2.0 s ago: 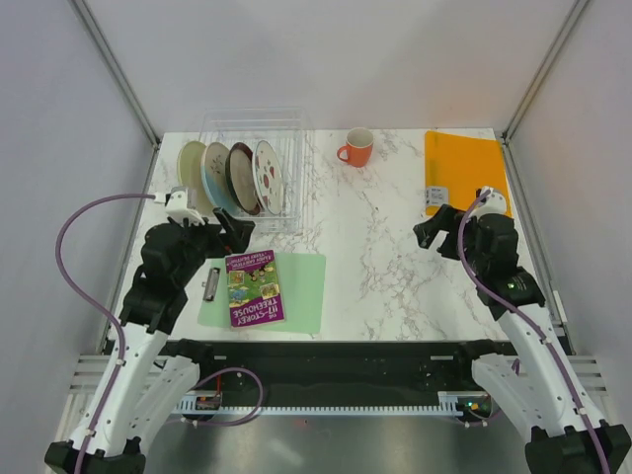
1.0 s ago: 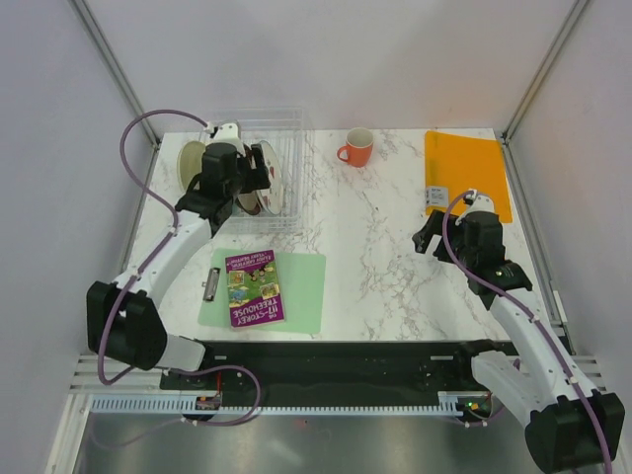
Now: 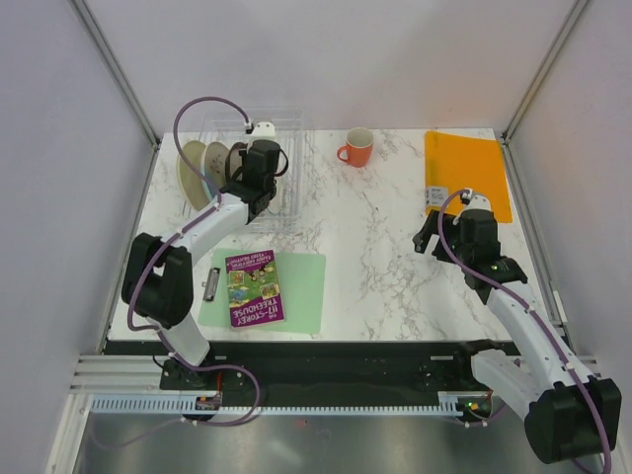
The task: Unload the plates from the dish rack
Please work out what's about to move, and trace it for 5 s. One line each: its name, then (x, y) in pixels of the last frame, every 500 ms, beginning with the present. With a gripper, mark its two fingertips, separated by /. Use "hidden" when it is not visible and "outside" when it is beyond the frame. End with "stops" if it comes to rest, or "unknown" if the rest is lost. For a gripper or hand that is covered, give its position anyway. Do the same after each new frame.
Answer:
white watermelon-pattern plate: (268, 177) hidden (329, 200) (356, 237) (362, 239) (392, 243) (392, 255) (389, 261) stops
robot's left gripper: (255, 166)/(255, 166) (277, 134)/(277, 134) (299, 177)/(299, 177) (331, 222)/(331, 222) (337, 220)/(337, 220) (299, 215)/(327, 216) (248, 215)/(280, 213) (239, 219)/(273, 216) (223, 207)/(259, 202) (214, 164)/(244, 160) (221, 166)/(240, 164)
robot's right gripper: (416, 238)/(447, 245) (418, 237)/(449, 245) (407, 231)/(435, 237) (393, 234)/(415, 239) (391, 241)/(392, 241) (422, 242)/(422, 242) (422, 257)/(422, 257) (414, 261)/(422, 267) (429, 263)/(447, 273) (436, 245)/(458, 255) (435, 248)/(457, 258)

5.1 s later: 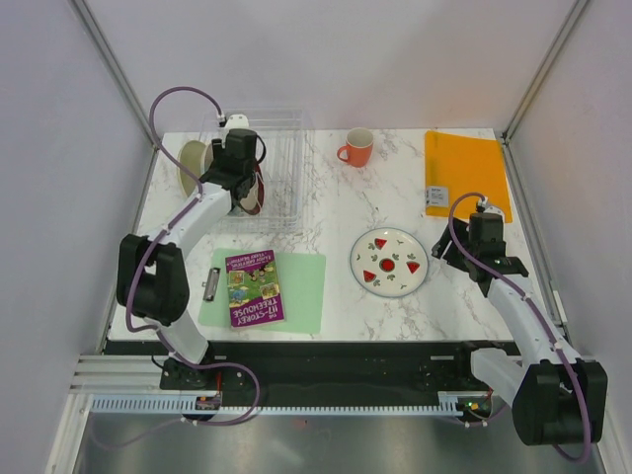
dark red-rimmed plate: (244, 179) (245, 179) (248, 179) hidden (311, 205) (346, 241) (355, 239) (372, 249) (394, 256) (387, 257) (384, 261)
robot's left gripper: (223, 167)/(238, 165) (227, 168)/(227, 168) (232, 165)/(232, 165) (233, 139)/(233, 139) (283, 191)/(283, 191) (314, 223)/(314, 223) (325, 222)/(325, 222) (307, 223)/(325, 223) (265, 220)/(291, 219) (261, 228)/(287, 226) (261, 232)/(287, 230)
robot's right gripper: (435, 248)/(457, 258) (434, 248)/(456, 258) (433, 248)/(455, 258) (433, 247)/(454, 256) (416, 235)/(435, 240) (394, 237)/(409, 241) (382, 239)/(389, 241) (398, 249)/(398, 249) (424, 260)/(424, 260) (416, 259)/(416, 259) (405, 269)/(417, 275)

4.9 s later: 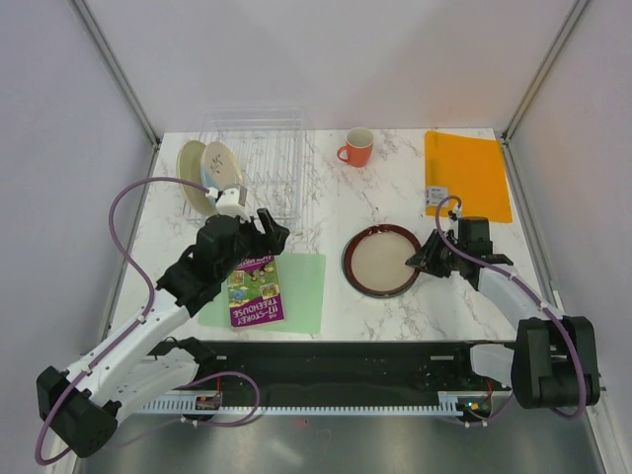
cream and blue plate: (220, 179) (220, 179) (220, 179) (220, 179) (220, 179) (219, 177) (212, 173) (253, 183) (310, 226) (333, 241) (338, 242)
robot's left gripper: (261, 231)/(287, 230) (260, 233)/(286, 231) (239, 216)/(274, 214) (192, 179)/(227, 172) (189, 175)/(220, 169) (214, 170)/(217, 169) (203, 165)/(206, 165) (236, 187)/(239, 186) (290, 230)/(292, 230) (307, 235)/(309, 234) (300, 231)/(304, 230)
robot's right gripper: (408, 262)/(414, 266) (404, 268)/(421, 276) (423, 255)/(447, 263) (423, 253)/(447, 261) (421, 252)/(445, 260) (421, 252)/(443, 260) (421, 252)/(443, 260) (409, 239)/(429, 244) (377, 241)/(393, 244) (353, 249)/(368, 251) (366, 245)/(366, 245)

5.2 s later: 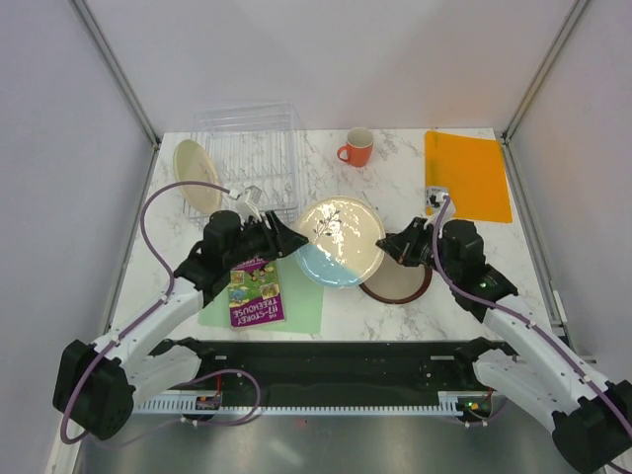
cream and blue plate: (340, 242) (367, 258) (395, 247) (393, 255) (391, 259) (391, 263) stops
robot's left gripper: (295, 239)/(306, 238) (293, 234)/(305, 233) (292, 233)/(304, 232) (292, 236)/(304, 235) (291, 240)/(303, 239) (291, 241)/(303, 240) (269, 232)/(287, 231) (255, 221)/(276, 219) (207, 200)/(235, 191) (162, 181)/(191, 170) (180, 166)/(184, 165)
robot's right gripper: (381, 242)/(381, 242) (405, 255)/(405, 255) (431, 249)/(431, 249) (428, 259)/(428, 259) (428, 263)/(428, 263) (423, 271)/(432, 276) (419, 270)/(431, 277) (412, 270)/(425, 277) (423, 257)/(444, 265) (426, 252)/(448, 260) (424, 249)/(445, 257)

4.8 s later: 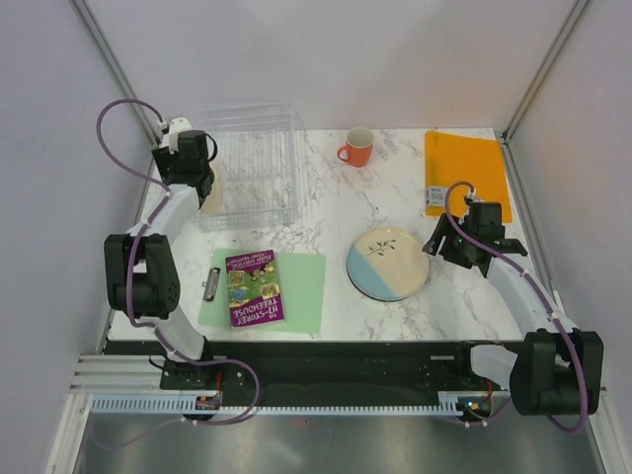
cream and green plate: (197, 177) (199, 174) (205, 171) (226, 159) (306, 208) (348, 239) (351, 242) (360, 249) (384, 254) (394, 257) (392, 261)
robot's left gripper: (166, 175)/(190, 166) (189, 162)/(191, 161) (178, 158)/(181, 157) (184, 145)/(187, 144) (277, 198)/(279, 198) (320, 220)/(321, 220) (326, 224)/(327, 223) (328, 230)/(333, 227) (308, 223)/(318, 221) (297, 228)/(308, 227) (296, 235)/(307, 233)
robot's right gripper: (425, 249)/(446, 257) (424, 248)/(444, 256) (424, 247)/(444, 255) (426, 245)/(447, 253) (407, 234)/(425, 238) (384, 236)/(395, 240) (381, 237)/(382, 238) (391, 240)/(391, 241) (418, 246)/(420, 247) (422, 251)/(424, 252) (418, 254)/(422, 256)

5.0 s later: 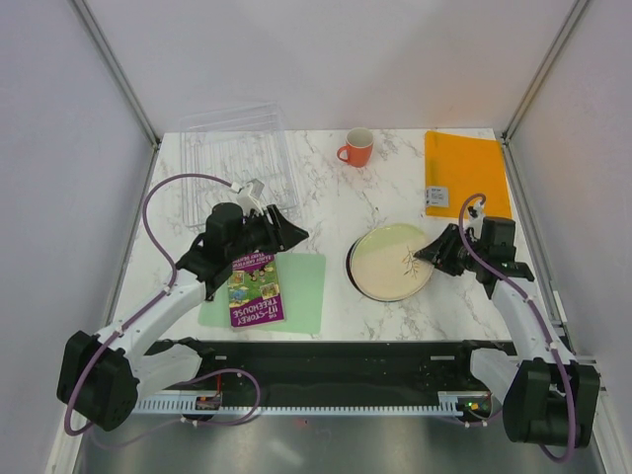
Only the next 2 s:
robot's left gripper: (296, 235)/(307, 233) (296, 240)/(307, 239) (286, 245)/(298, 243) (280, 247)/(292, 245) (250, 237)/(280, 237)
robot's right gripper: (417, 254)/(425, 259) (419, 262)/(436, 271) (416, 261)/(434, 270) (410, 262)/(431, 269) (425, 236)/(457, 244)

